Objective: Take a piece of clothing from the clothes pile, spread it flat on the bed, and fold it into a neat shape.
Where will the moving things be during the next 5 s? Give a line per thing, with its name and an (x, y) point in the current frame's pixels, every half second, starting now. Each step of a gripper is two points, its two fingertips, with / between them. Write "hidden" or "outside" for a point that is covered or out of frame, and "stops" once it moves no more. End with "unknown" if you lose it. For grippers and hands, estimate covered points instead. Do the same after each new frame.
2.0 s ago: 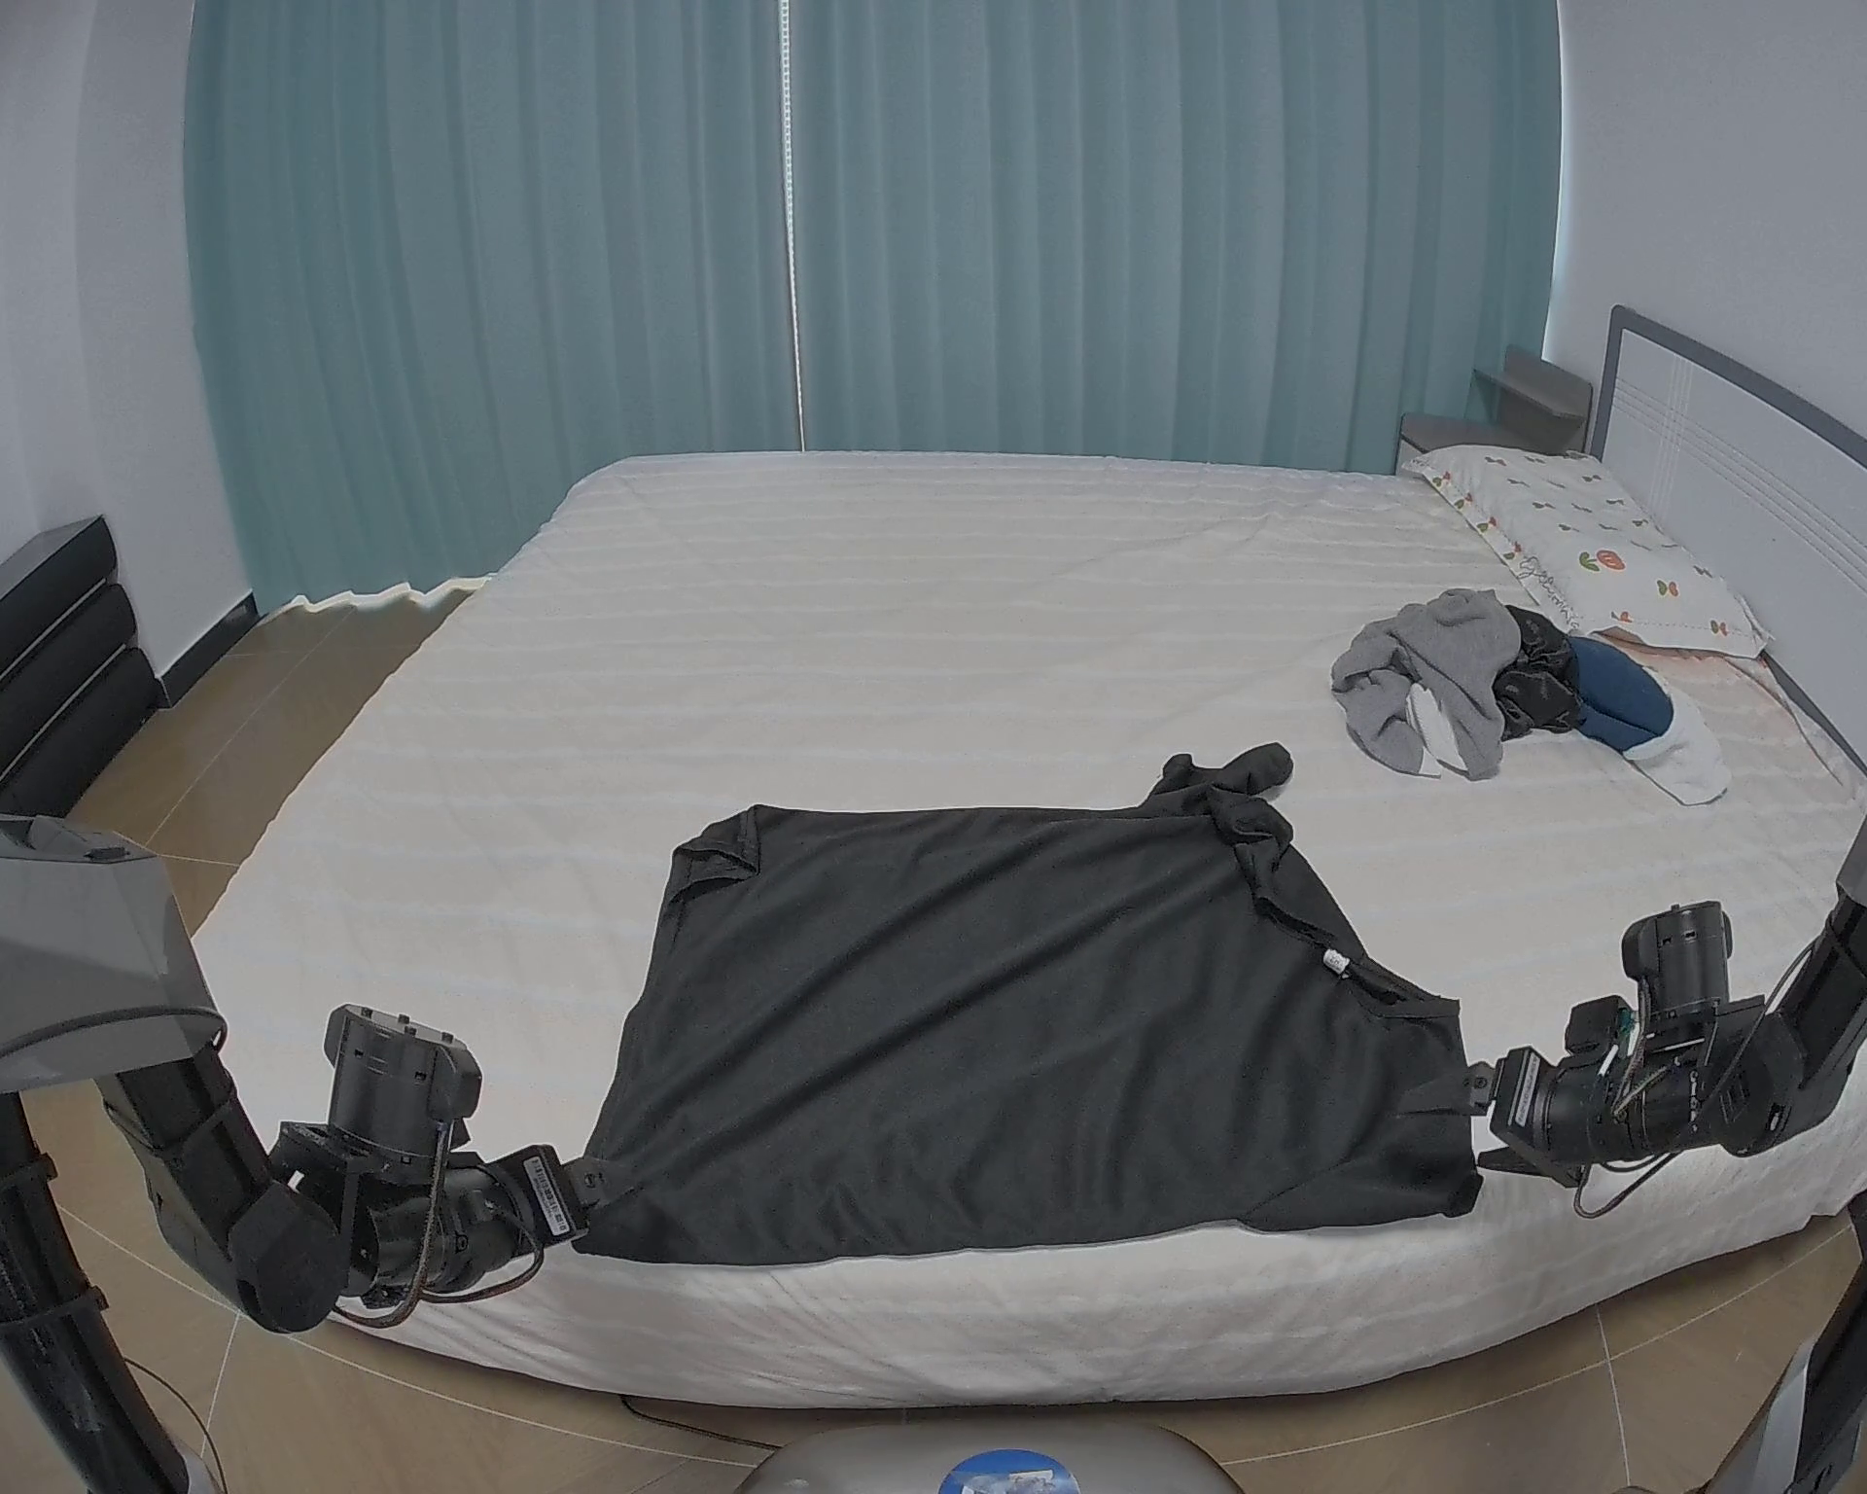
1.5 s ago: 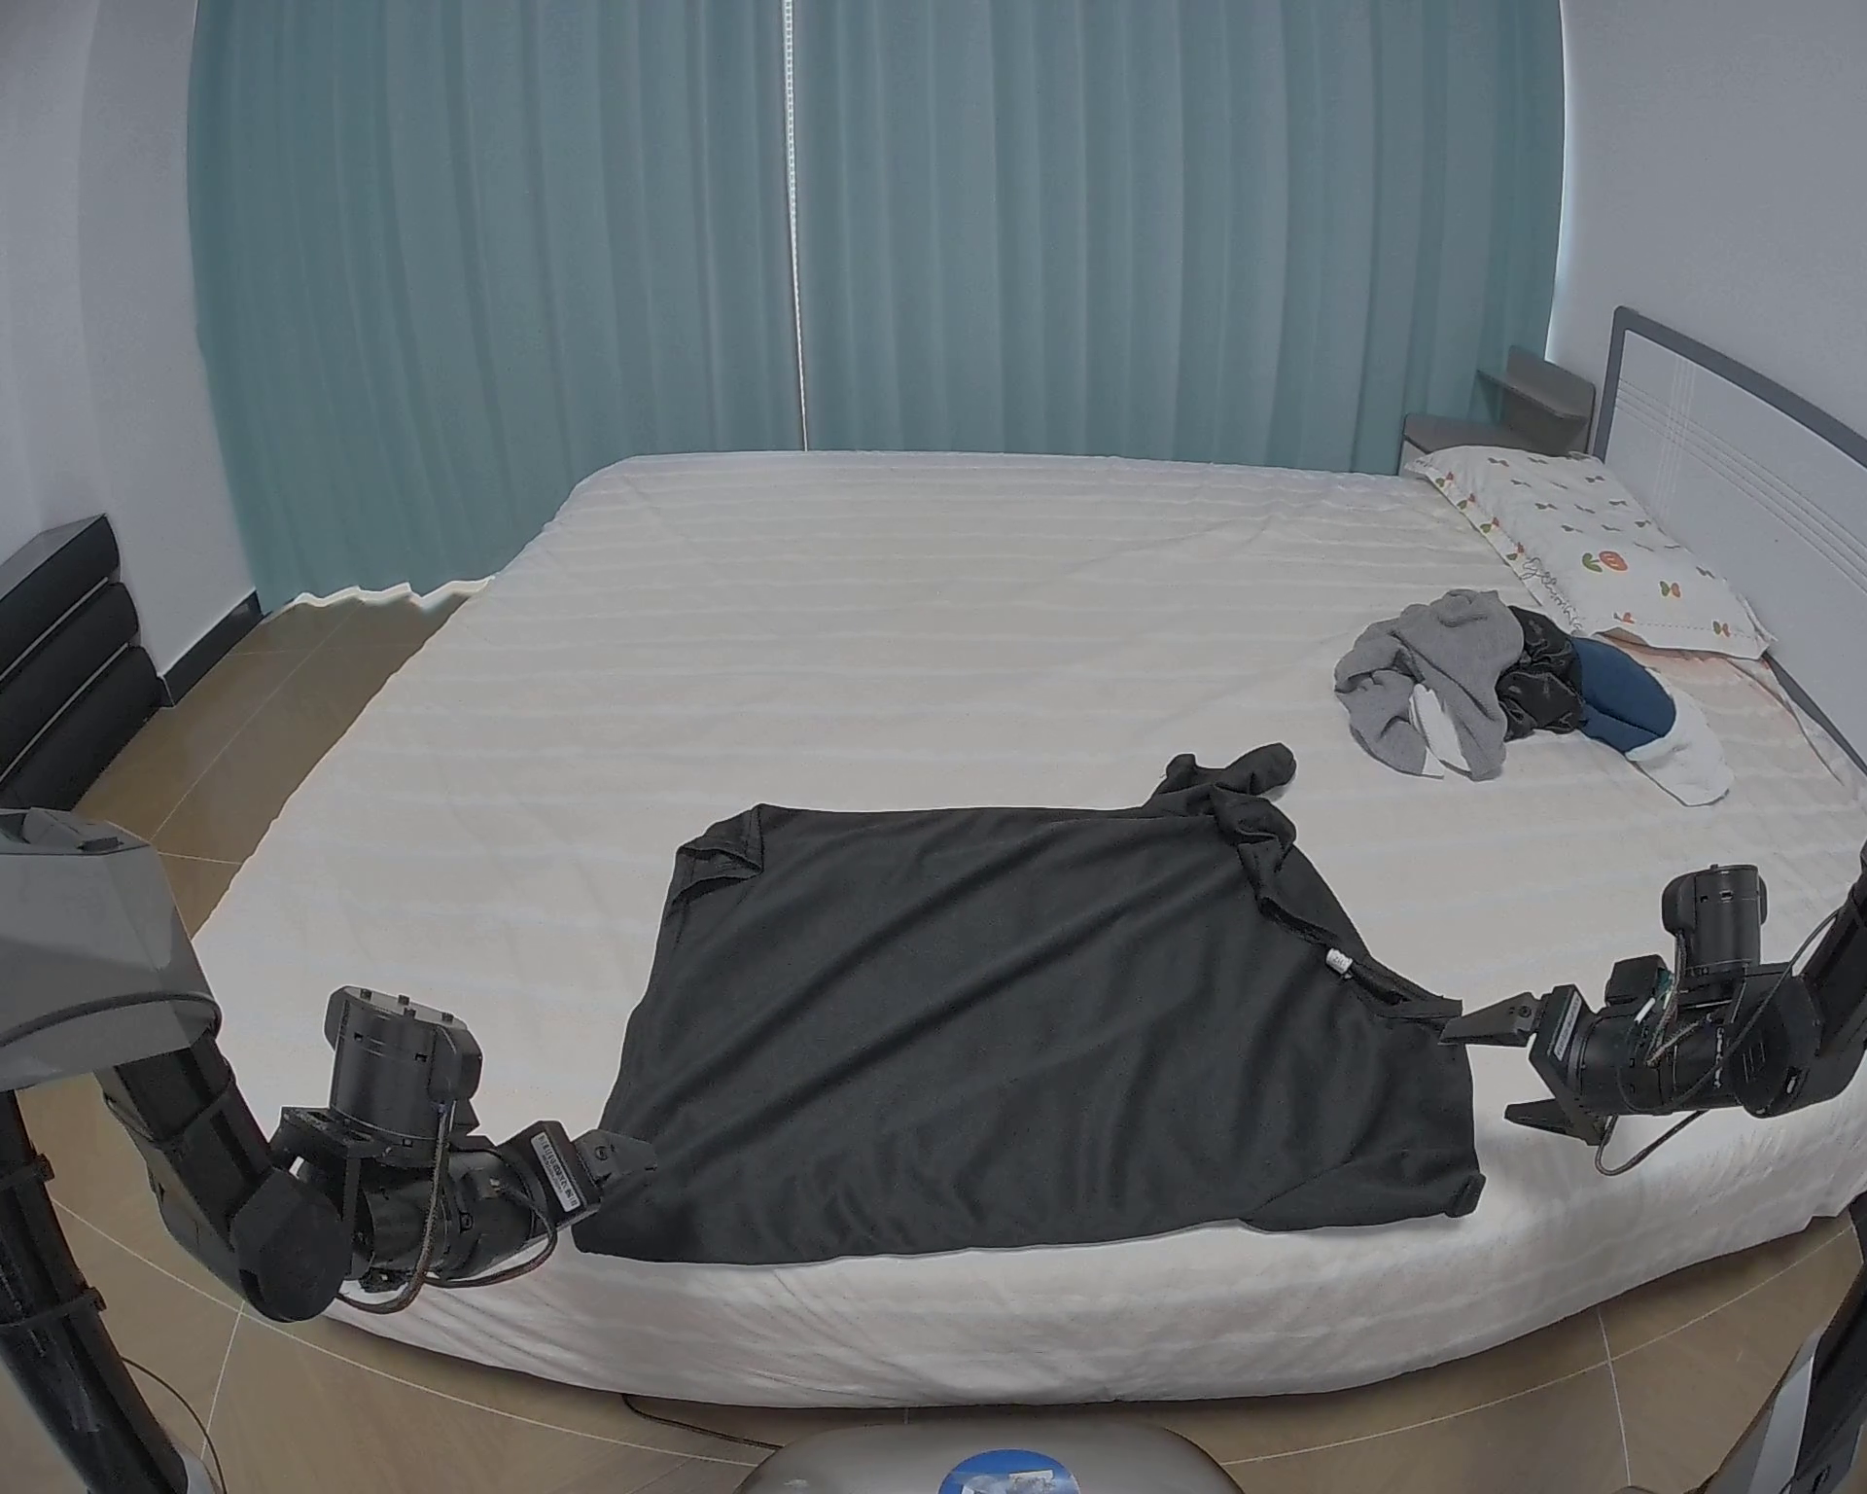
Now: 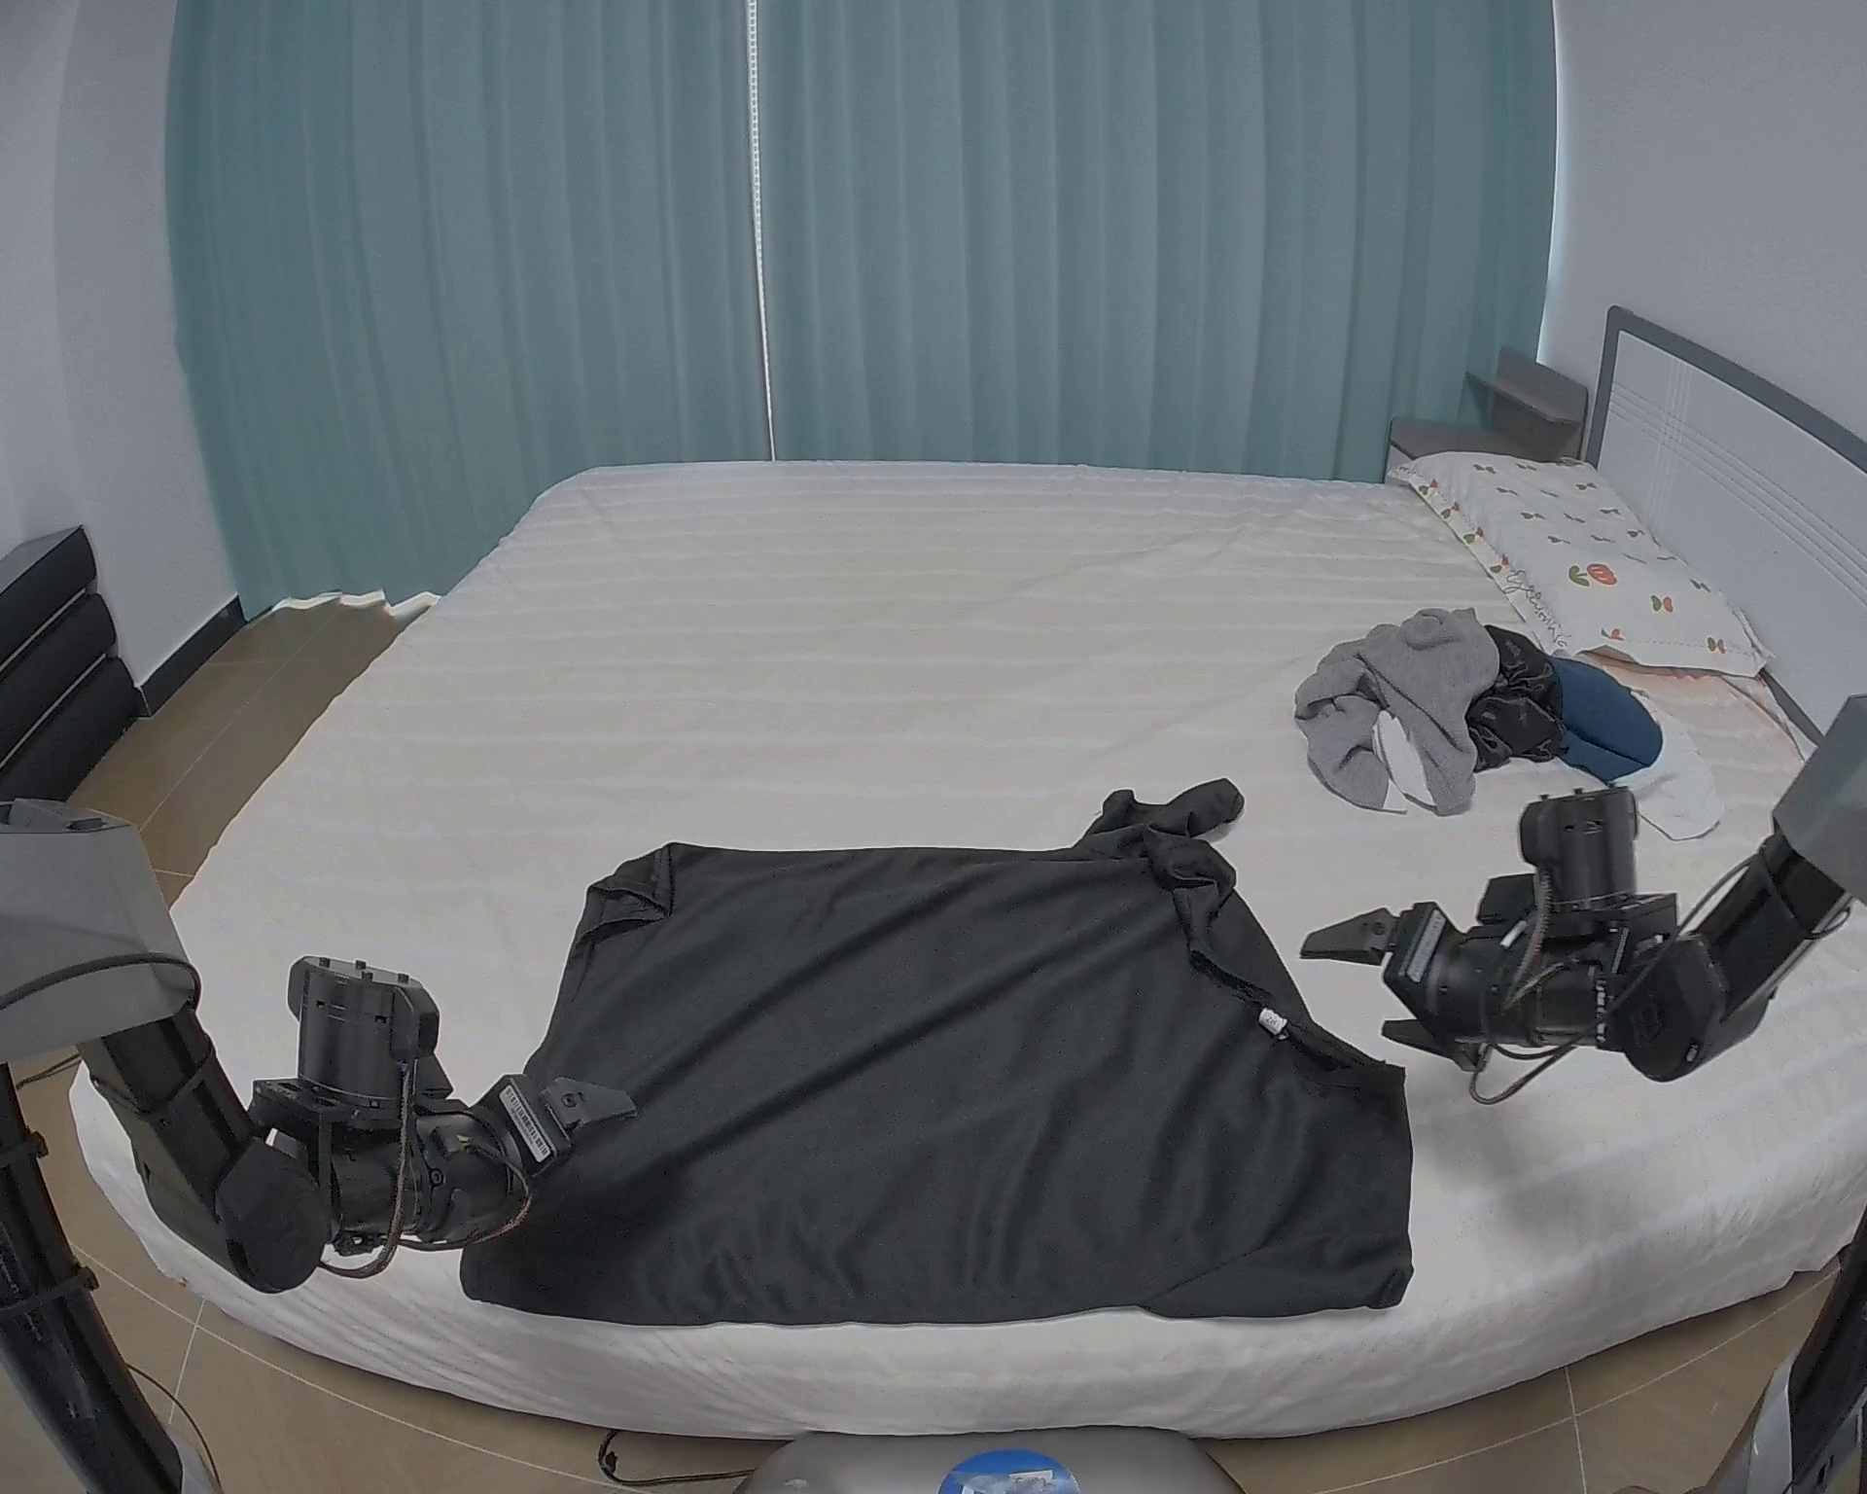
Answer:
robot's left gripper: (541, 1188)/(629, 1107) (549, 1182)/(625, 1088) (551, 1186)/(625, 1093) (550, 1187)/(624, 1094) (542, 1174)/(612, 1078) (542, 1174)/(612, 1078) (545, 1171)/(610, 1068) (545, 1170)/(610, 1067) (545, 1163)/(609, 1060) (536, 1054)/(597, 950) (577, 939)/(640, 844)
robot's right gripper: (1291, 931)/(1371, 1009) (1153, 934)/(1246, 1000) (1234, 903)/(1319, 963) (1320, 872)/(1392, 946) (1277, 861)/(1340, 948) (1182, 868)/(1256, 948) (1169, 831)/(1241, 906) (1274, 775)/(1334, 853) (1292, 803)/(1348, 887) (1341, 871)/(1394, 961) (1393, 861)/(1429, 964)

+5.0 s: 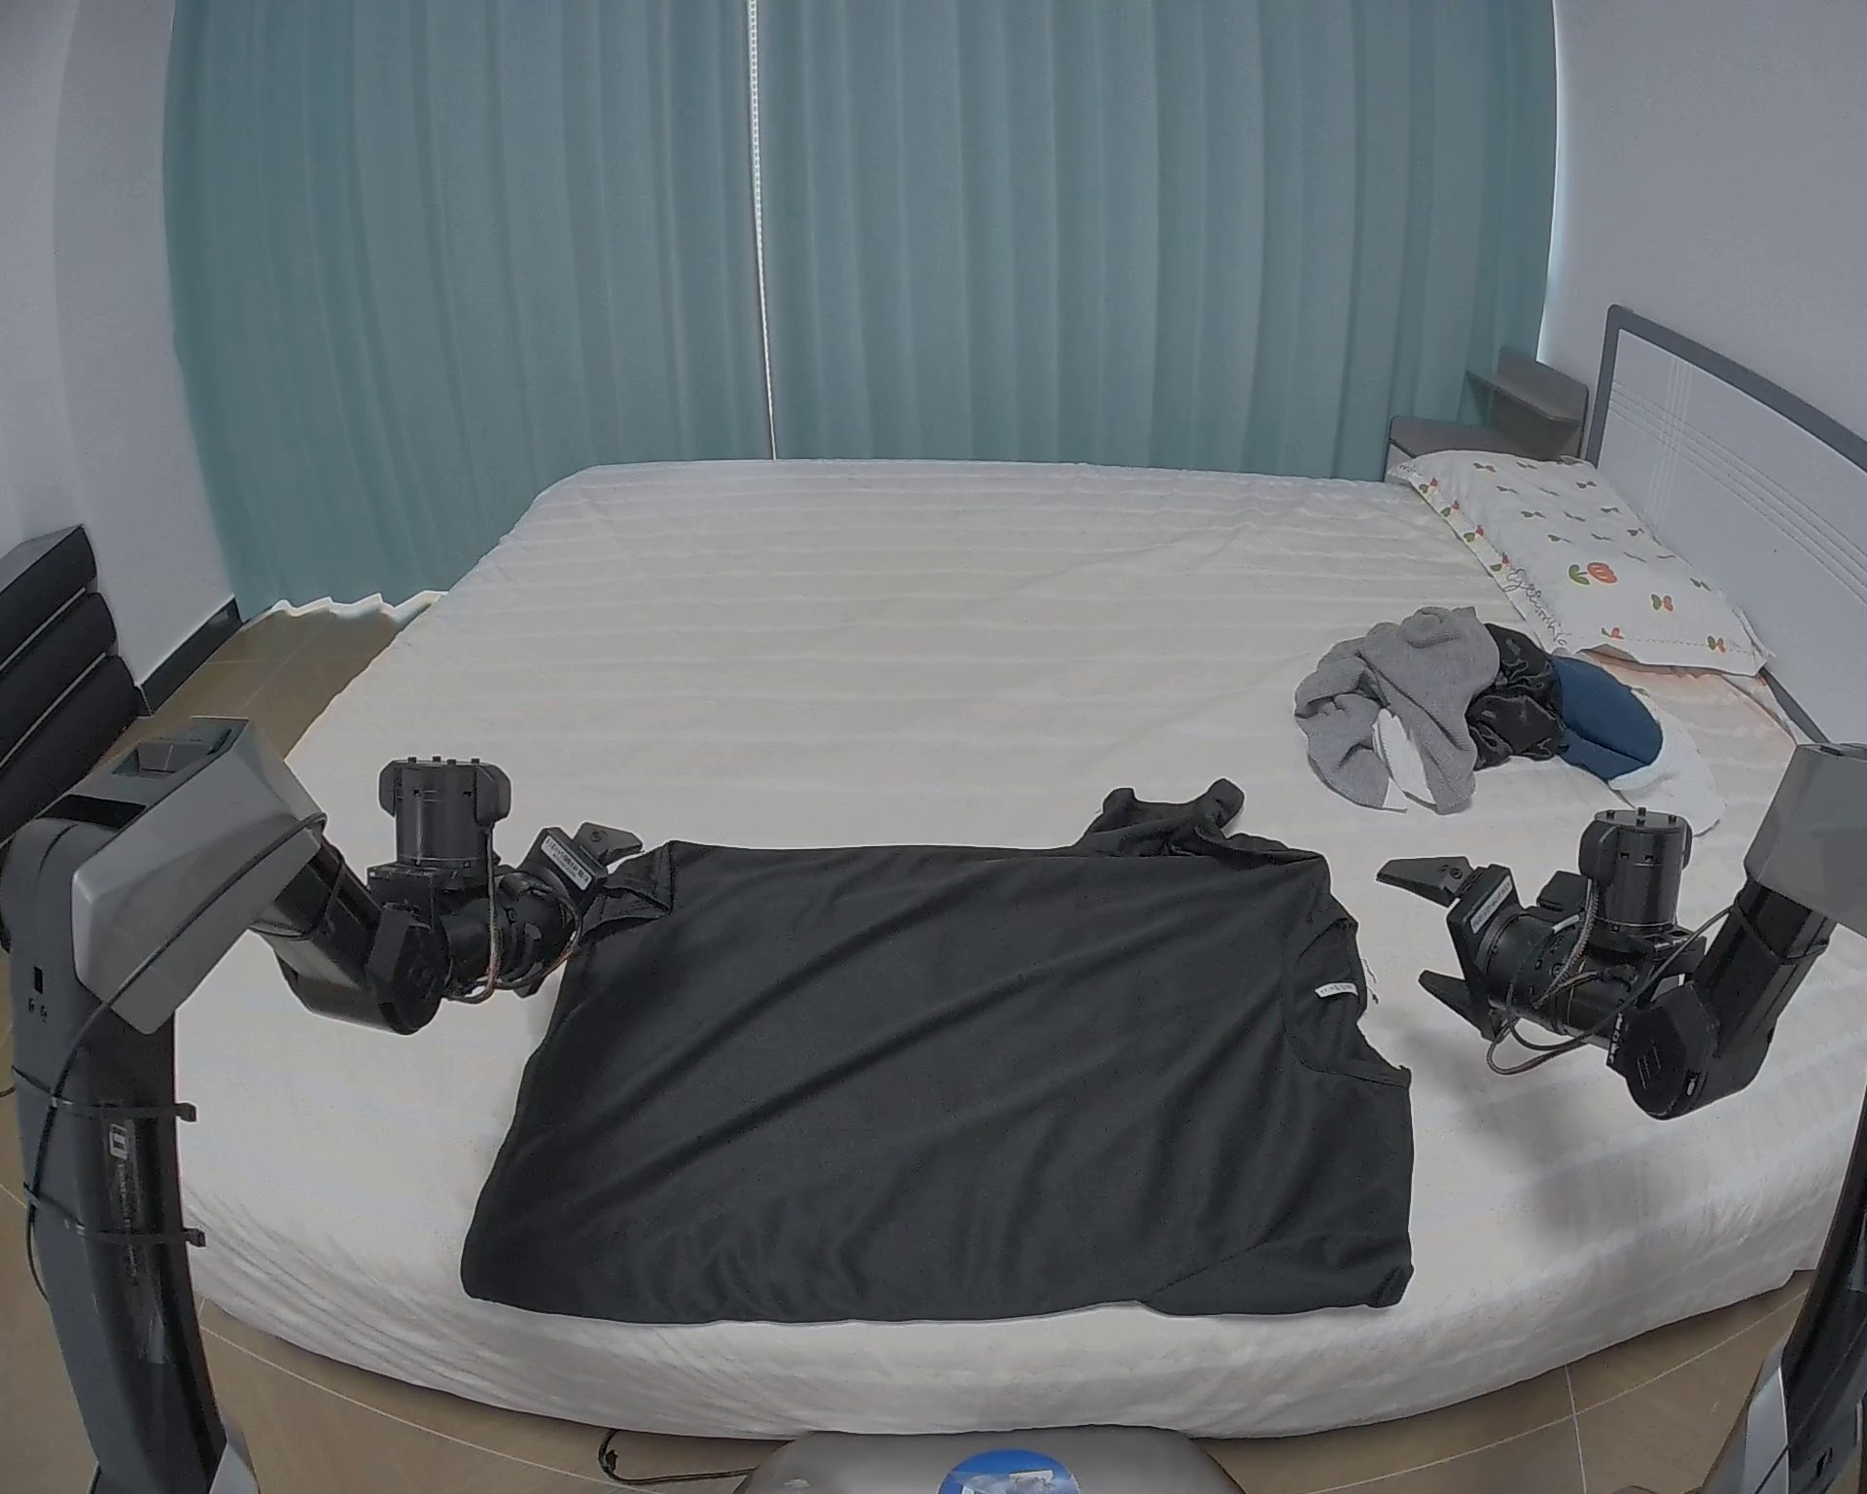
black T-shirt: (951, 1077) (951, 1077) (949, 1074) (945, 1074) (945, 1074) (945, 1074) (945, 1074) (940, 1068) (932, 1058) (926, 1054) (915, 1051)
robot's left gripper: (577, 939)/(640, 844) (627, 943)/(692, 854) (621, 898)/(681, 812) (574, 871)/(626, 783) (567, 864)/(612, 773) (577, 879)/(628, 794) (599, 859)/(615, 833) (576, 815)/(579, 810) (556, 783)/(559, 778) (545, 786)/(547, 781) (524, 779)/(527, 774)
robot's right gripper: (1393, 861)/(1429, 964) (1396, 871)/(1430, 976) (1393, 876)/(1427, 980) (1383, 884)/(1419, 986) (1382, 890)/(1418, 992) (1370, 898)/(1407, 999) (1364, 904)/(1403, 1005) (1365, 904)/(1404, 1004) (1366, 903)/(1405, 1002) (1365, 968)/(1426, 1042) (1356, 1023)/(1422, 1091)

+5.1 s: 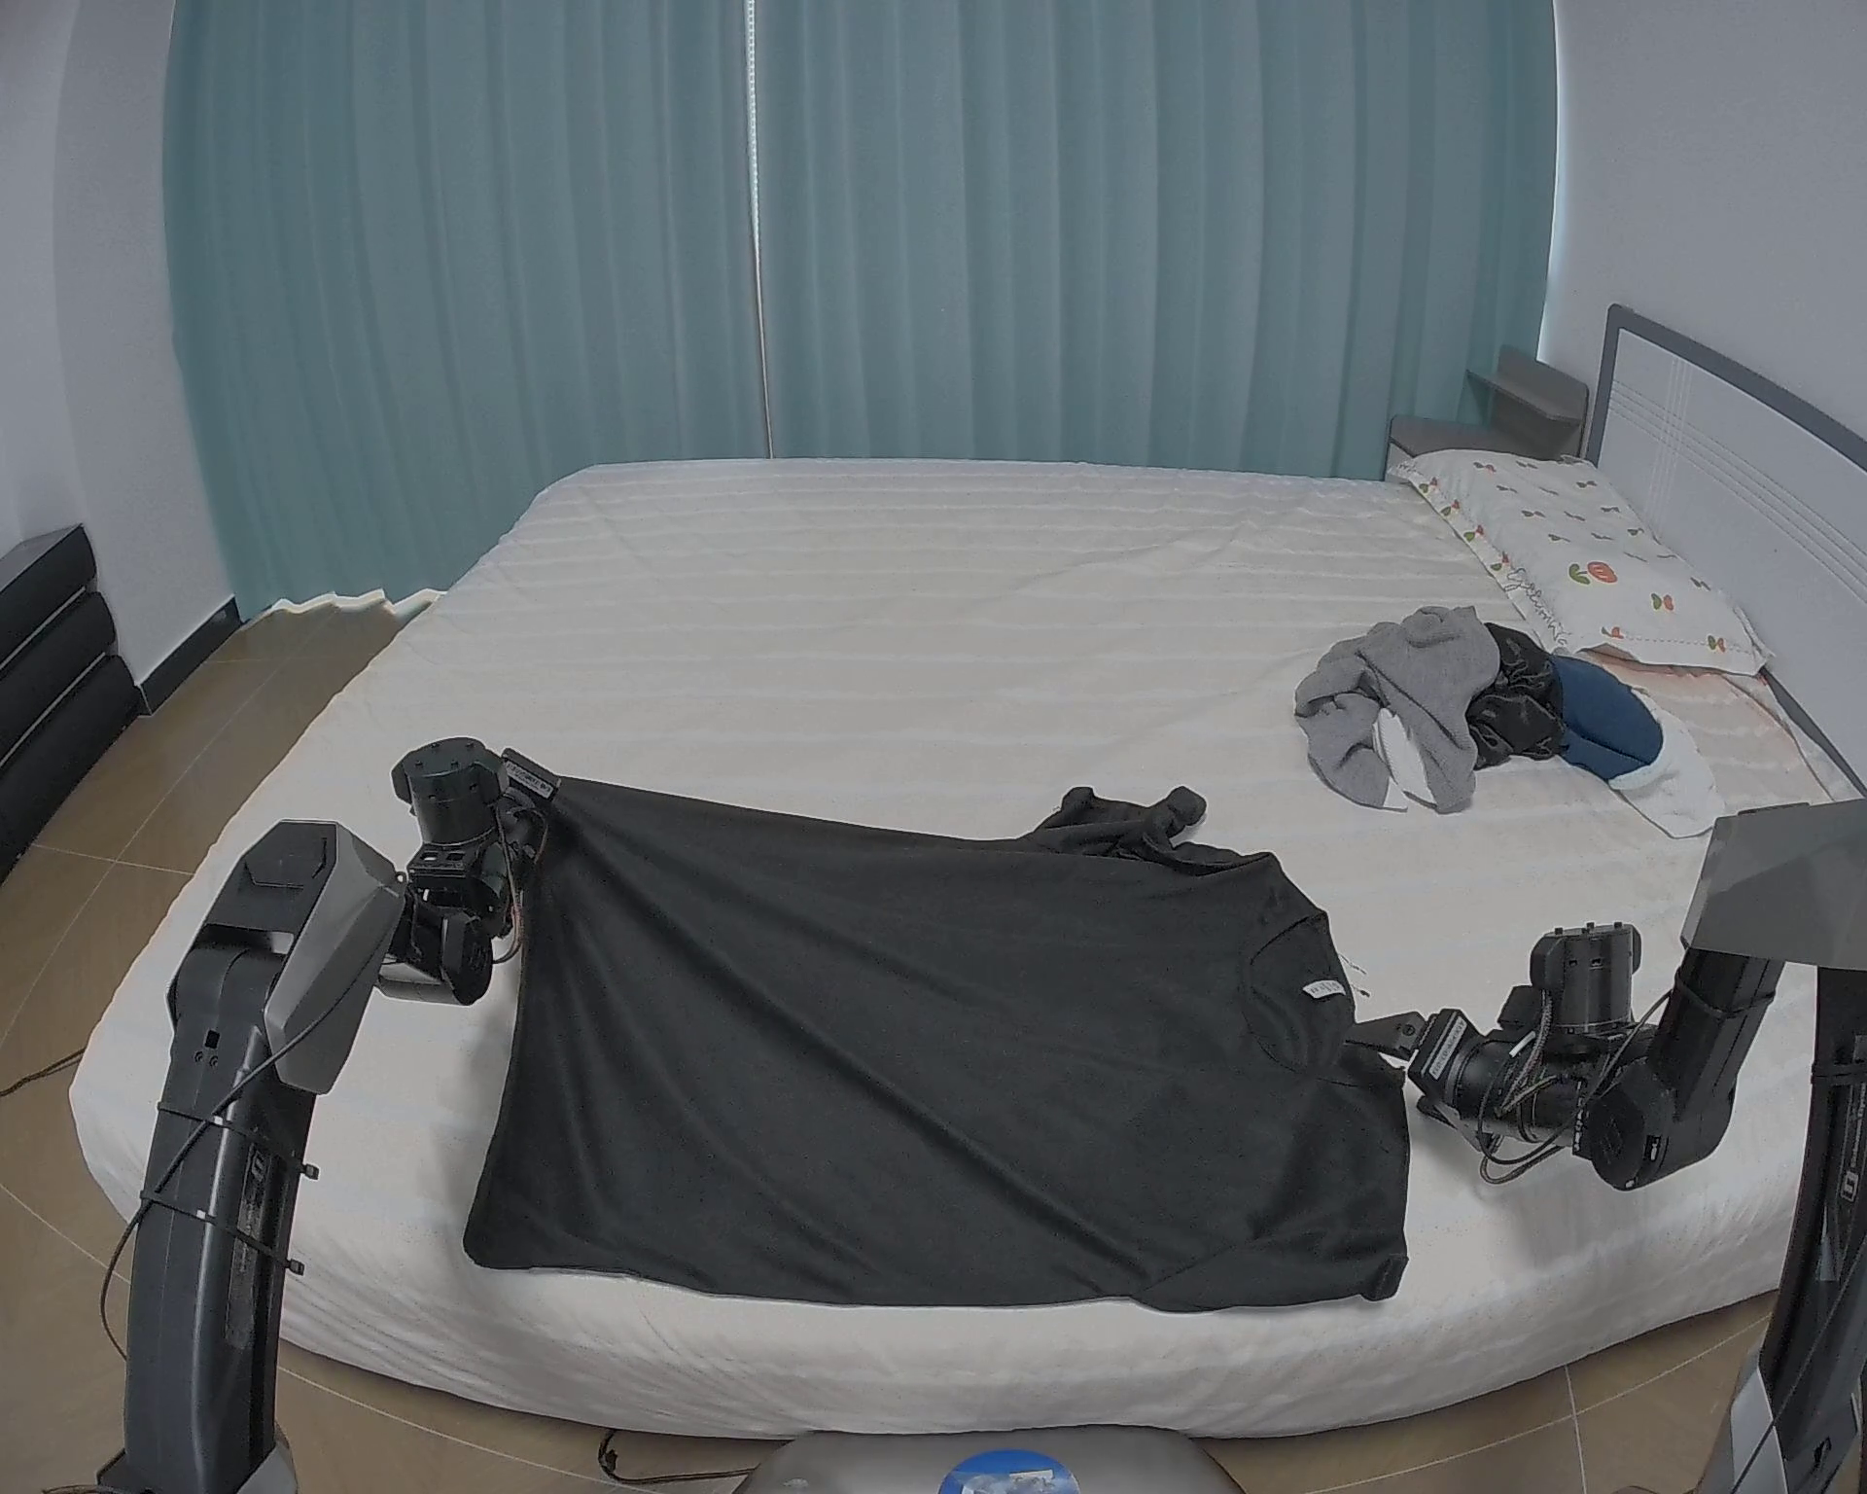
black T-shirt: (913, 1050) (904, 1048) (913, 1062) (913, 1062) (913, 1056) (922, 980) (922, 966) (922, 963) (926, 959) stops
robot's left gripper: (520, 778)/(522, 773) (500, 772)/(503, 768) (496, 818)/(530, 756) (479, 893)/(528, 805) (473, 997)/(520, 891) (480, 1112)/(535, 1008) (494, 1138)/(564, 1049) (511, 1137)/(588, 1056) (525, 1097)/(530, 1092) (499, 1043)/(504, 1037) (483, 1010)/(488, 1004)
robot's right gripper: (1358, 1024)/(1424, 1093) (1355, 1034)/(1422, 1100) (1357, 1030)/(1423, 1097) (1357, 1021)/(1423, 1088) (1349, 1017)/(1417, 1085) (1364, 1039)/(1429, 1114) (1365, 1028)/(1430, 1104) (1364, 1025)/(1428, 1100) (1356, 1031)/(1422, 1105) (1306, 1033)/(1379, 1104) (1276, 1058)/(1330, 1103)

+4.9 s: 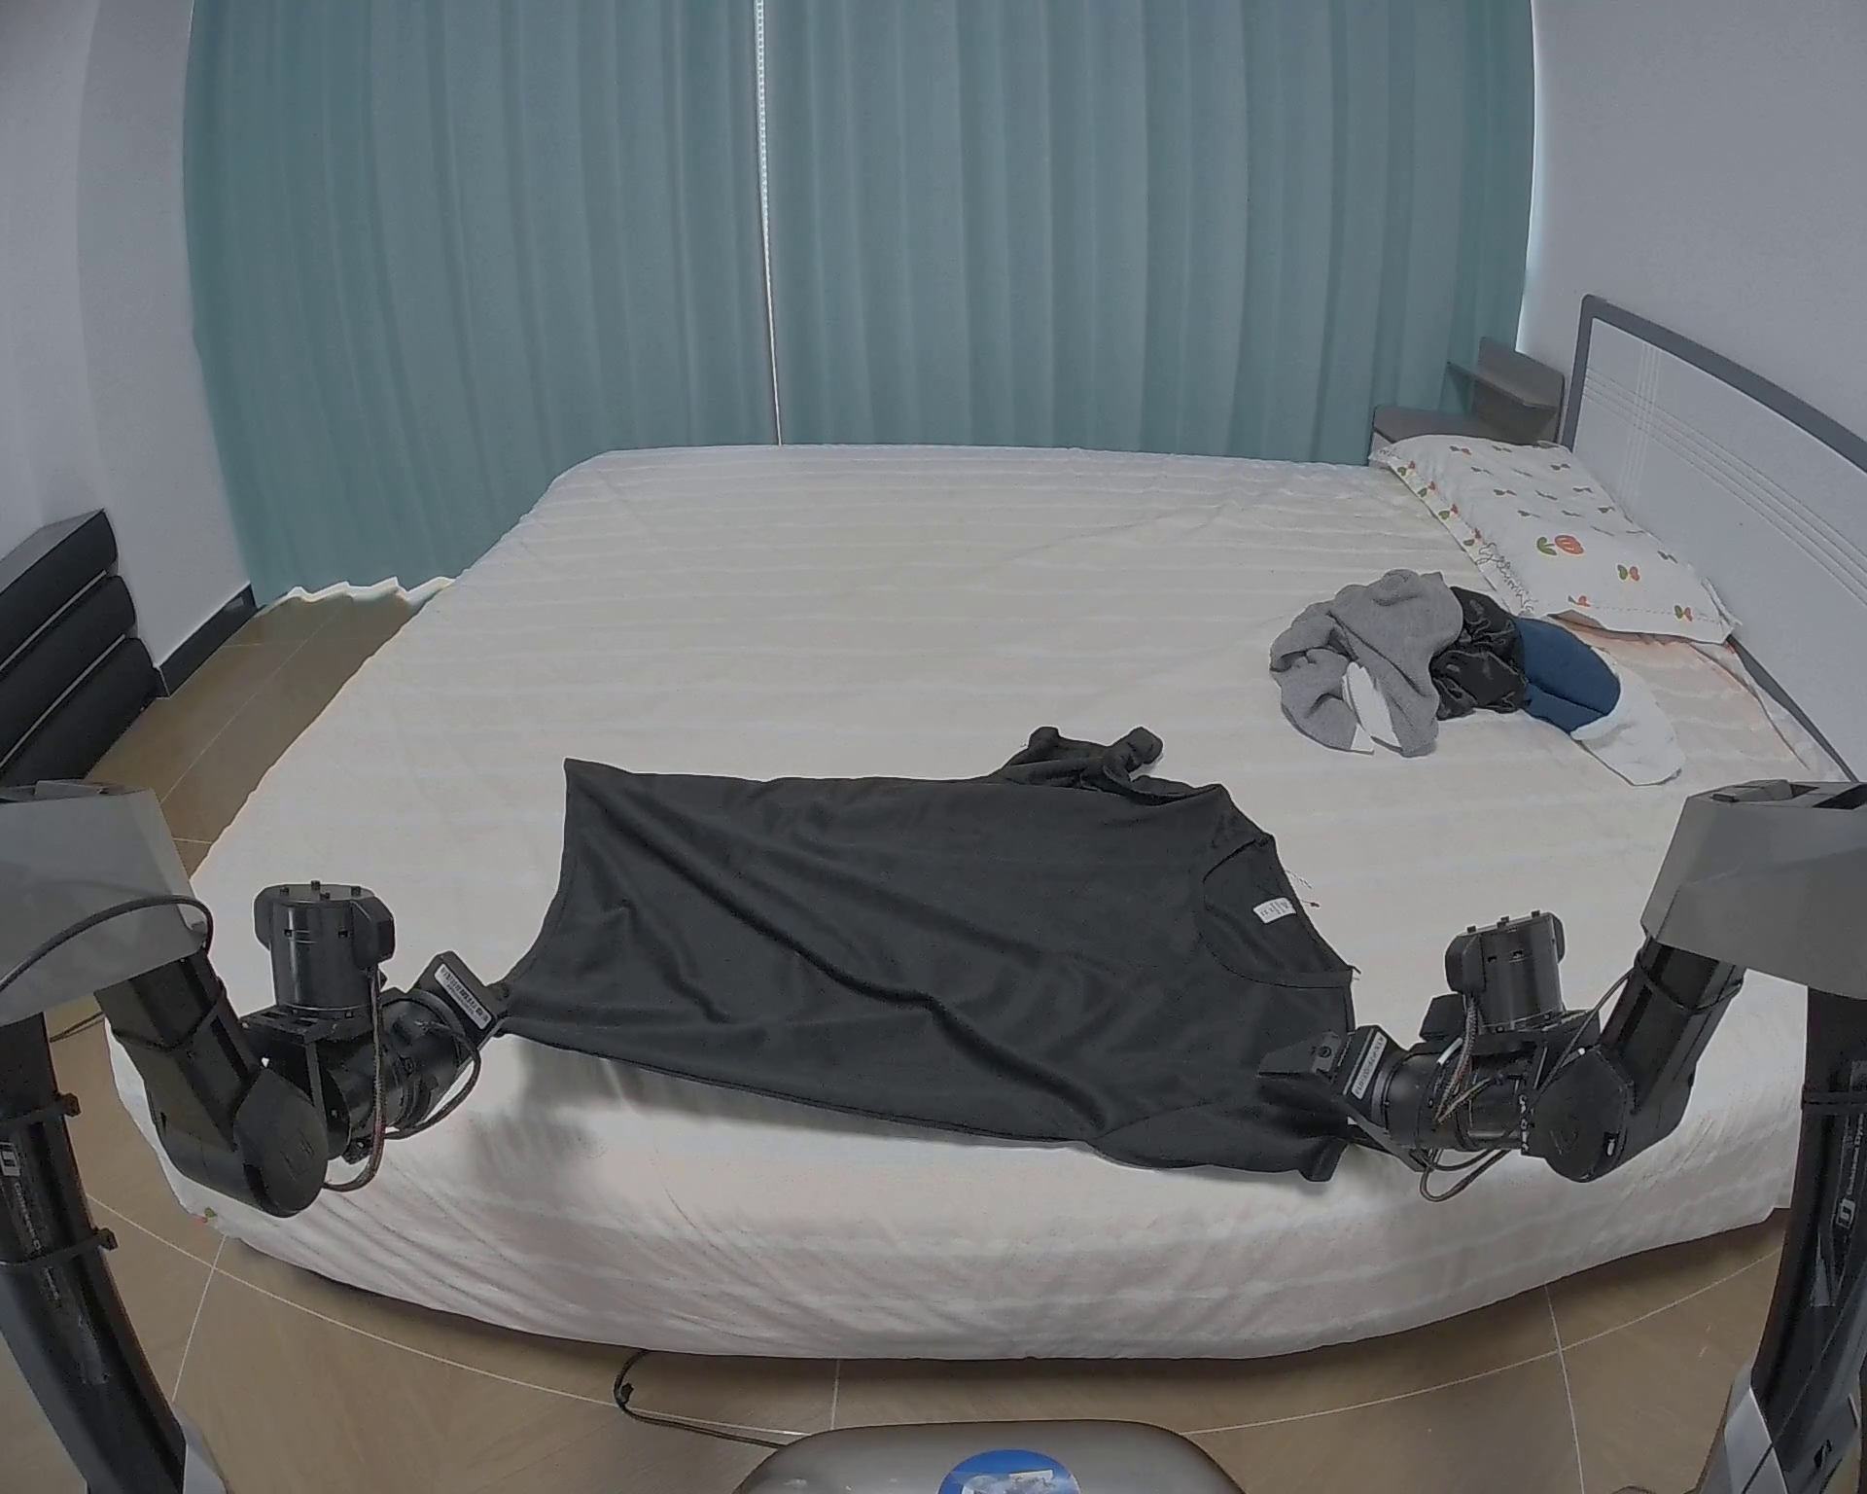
black T-shirt: (931, 951) (931, 945) (927, 934) (923, 923) (922, 919) (922, 919) (922, 919) (927, 934) (929, 959) (927, 989) (925, 998)
robot's left gripper: (484, 1012)/(489, 1006) (482, 1000)/(487, 994) (477, 977)/(481, 971) (486, 1004)/(491, 998) (489, 1008)/(493, 1002) (488, 1007)/(492, 1001) (487, 1007)/(492, 1001) (475, 1014)/(480, 1008) (438, 1042)/(445, 1039) (448, 1103)/(454, 1100) (411, 1135)/(516, 1095)
robot's right gripper: (1268, 1056)/(1342, 1117) (1302, 1028)/(1308, 1033) (1287, 893)/(1293, 899) (1266, 870)/(1291, 895) (1256, 884)/(1334, 954) (1219, 1007)/(1309, 1054) (1213, 1027)/(1245, 1042) (1293, 1067)/(1297, 1069) (1352, 1177)/(1357, 1179) (1335, 1274)/(1343, 1275) (1282, 1183)/(1375, 1216)

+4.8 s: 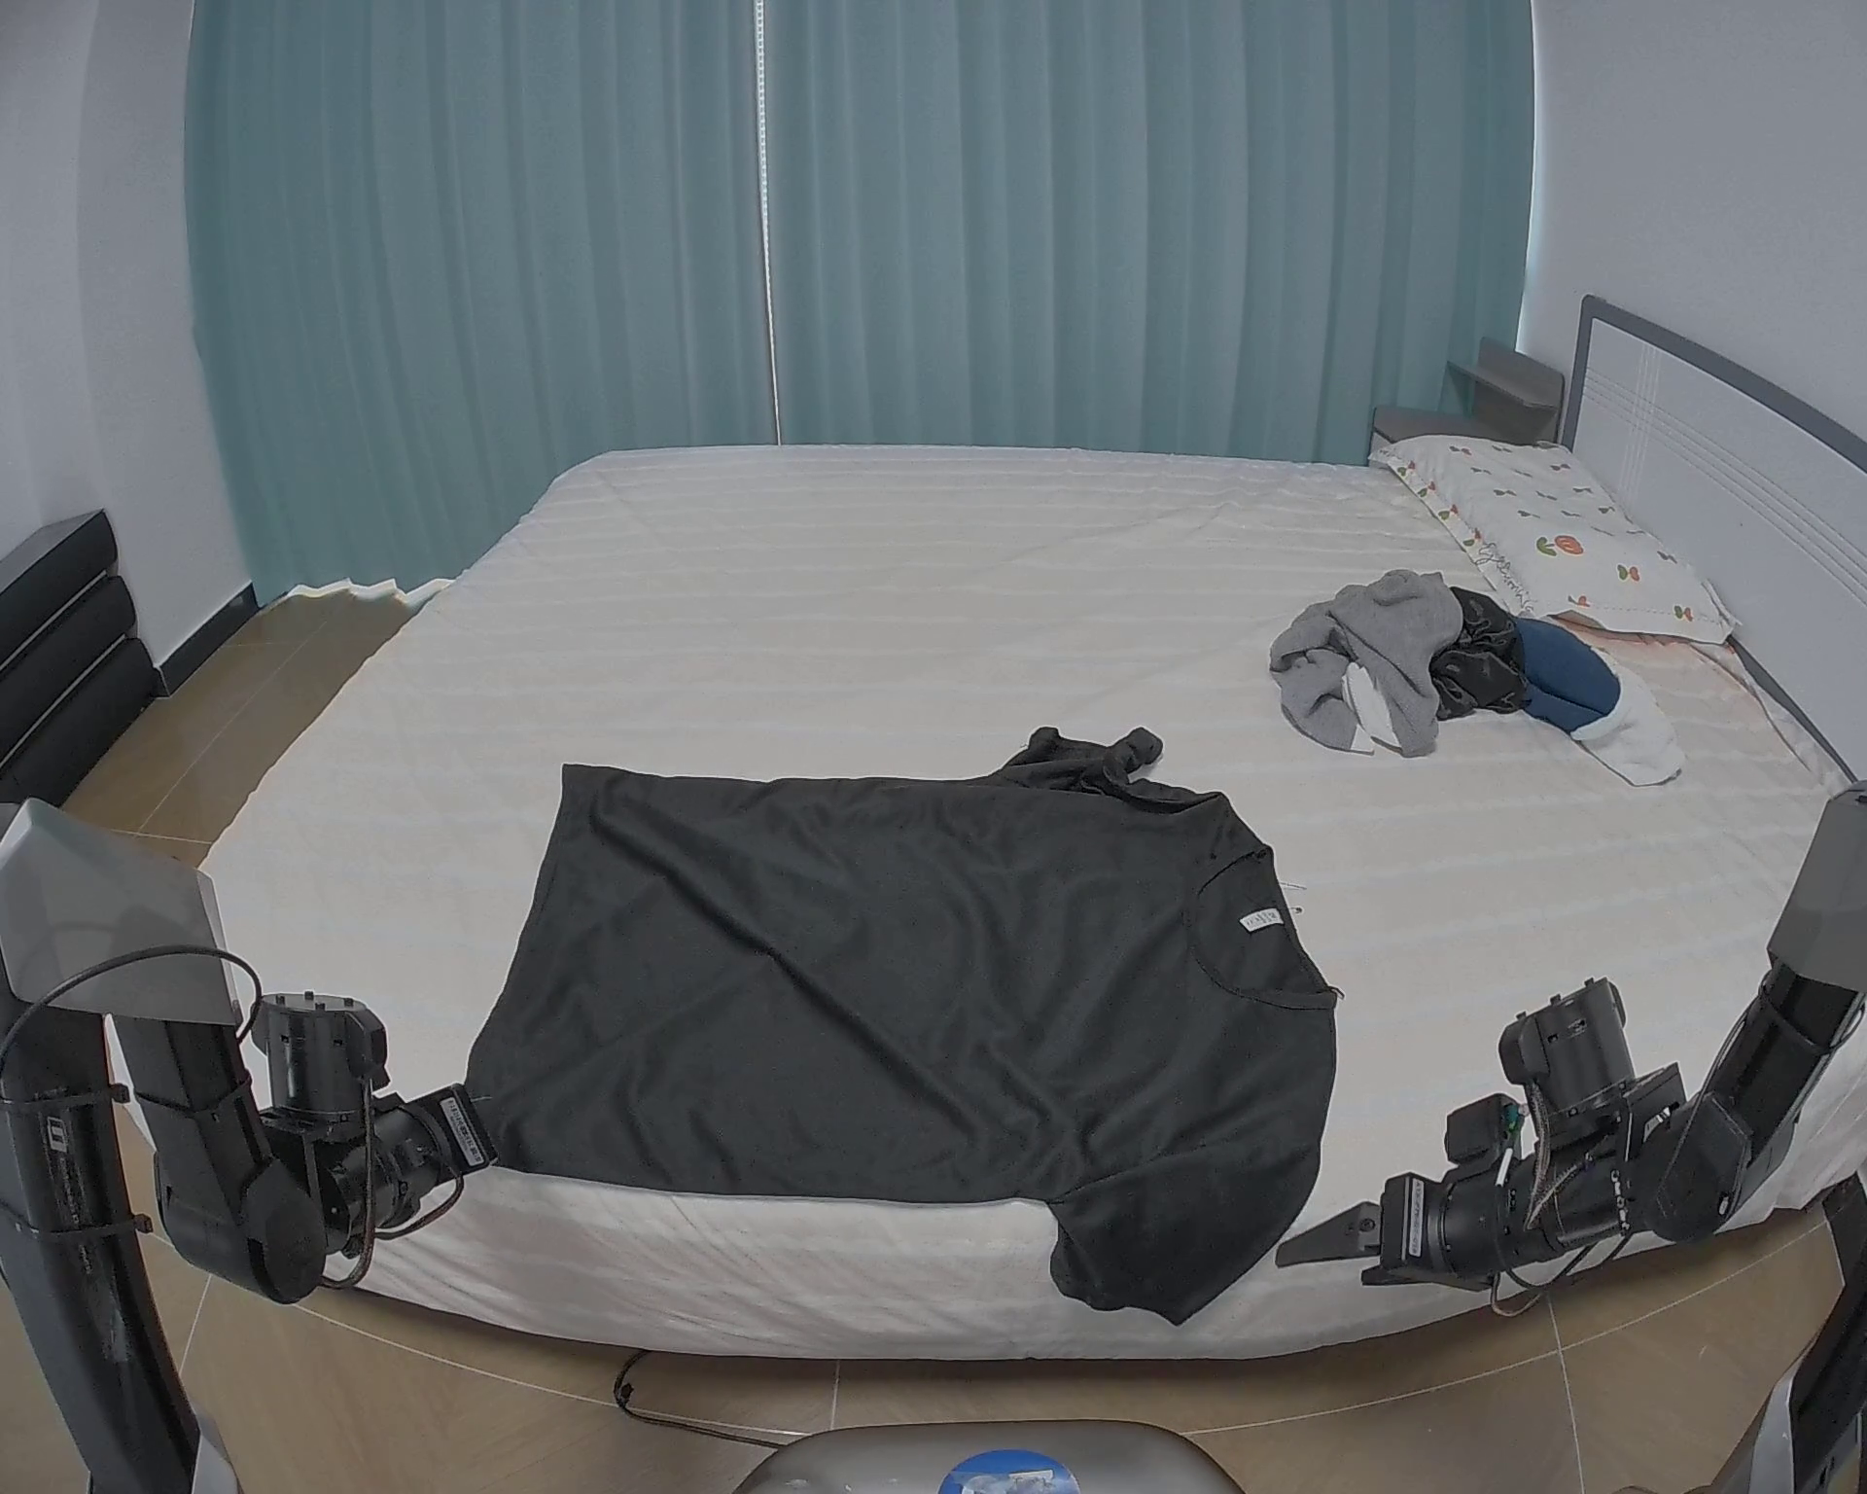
black T-shirt: (925, 998) (925, 998) (958, 1001) (991, 1003) (1002, 1043) (1006, 1081) (1030, 1088) (1049, 1104) (1056, 1127) stops
robot's left gripper: (426, 1134)/(501, 1107) (407, 1109)/(510, 1065) (414, 1098)/(507, 1038) (422, 1099)/(510, 1034) (430, 1099)/(516, 1030) (438, 1098)/(519, 1024) (437, 1100)/(518, 1026) (441, 1112)/(522, 1038) (452, 1127)/(534, 1052) (463, 1134)/(543, 1057) (466, 1136)/(546, 1059)
robot's right gripper: (1280, 1229)/(1371, 1254) (1297, 1118)/(1383, 1167) (1302, 1089)/(1381, 1149) (1312, 1046)/(1385, 1118) (1315, 1025)/(1384, 1103) (1316, 1025)/(1384, 1103) (1317, 1016)/(1386, 1095) (1304, 932)/(1376, 1011) (1244, 854)/(1318, 930) (1214, 819)/(1292, 891) (1288, 741)/(1356, 814)

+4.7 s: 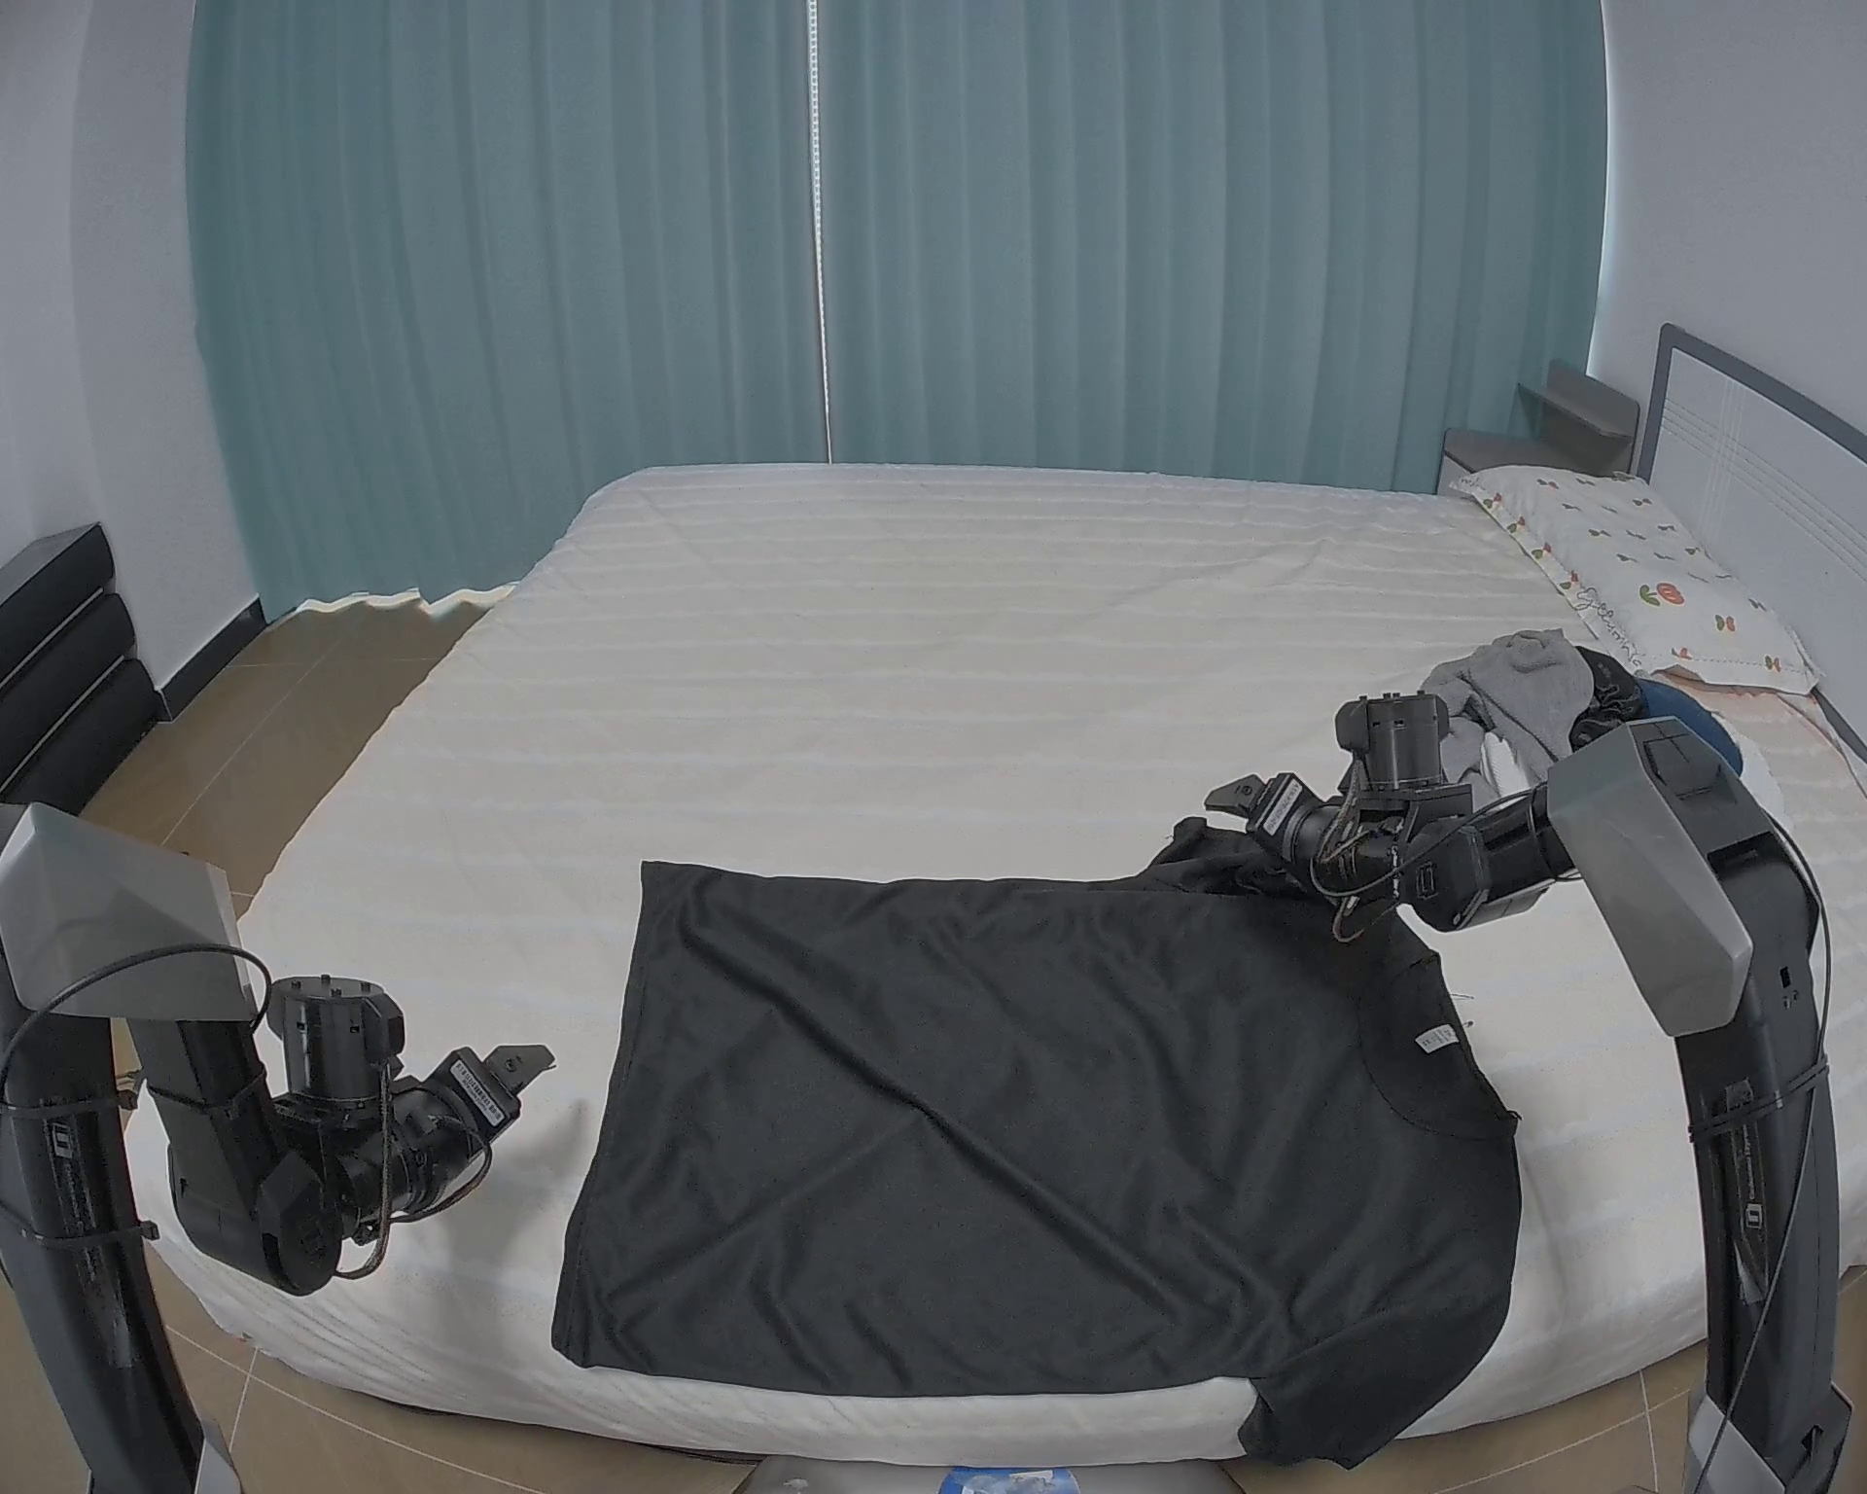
black T-shirt: (1056, 1138) (1056, 1138) (1056, 1138) (1057, 1137) (1059, 1135) (1061, 1133) (1062, 1132) (1062, 1130) (1063, 1117) (1066, 1095) (1065, 1093)
robot's left gripper: (465, 1136)/(545, 1059) (466, 1137)/(546, 1060) (468, 1140)/(547, 1063) (470, 1127)/(550, 1050) (492, 1039)/(569, 960) (548, 939)/(625, 861) (640, 900)/(718, 829) (682, 871)/(701, 854) (664, 837)/(668, 832) (650, 819)/(653, 815) (654, 826)/(658, 821)
robot's right gripper: (1230, 778)/(1304, 851) (1305, 763)/(1376, 827) (1284, 815)/(1363, 848) (1334, 832)/(1338, 834) (1370, 810)/(1374, 813) (1377, 825)/(1381, 828) (1382, 818)/(1385, 821) (1374, 810)/(1378, 813) (1396, 756)/(1400, 760) (1396, 714)/(1400, 718) (1374, 746)/(1378, 750)

